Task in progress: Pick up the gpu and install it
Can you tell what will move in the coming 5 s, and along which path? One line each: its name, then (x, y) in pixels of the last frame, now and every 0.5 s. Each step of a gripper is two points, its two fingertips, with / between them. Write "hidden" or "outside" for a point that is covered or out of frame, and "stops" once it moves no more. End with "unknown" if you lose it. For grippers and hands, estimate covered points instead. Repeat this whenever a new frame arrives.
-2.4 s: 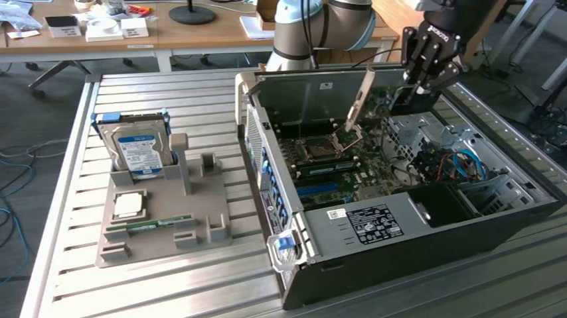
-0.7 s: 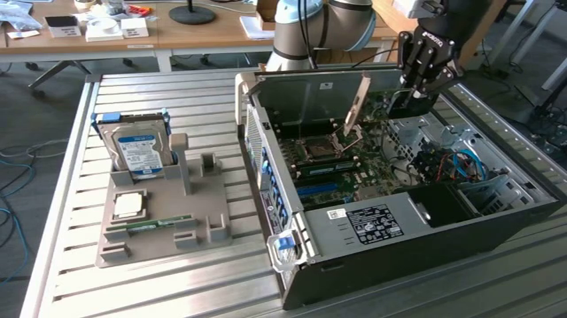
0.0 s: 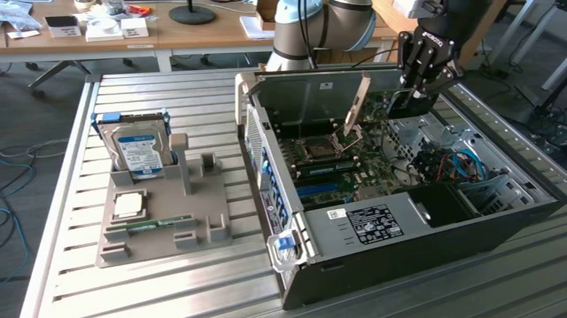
green graphics card with black fan: (389, 104) (387, 104) (385, 104) (381, 105) (378, 106) (376, 107) (374, 109) (374, 110) (372, 111) (369, 111) (367, 112)
gripper: (404, 95)/(410, 101) (404, 95)/(410, 102) (397, 96)/(402, 103) (392, 97)/(397, 103) (392, 97)/(397, 103) (391, 98)/(396, 105) (390, 101)/(395, 107) (389, 102)/(394, 108) (387, 102)/(393, 109) (384, 103)/(390, 109) (381, 104)/(387, 110)

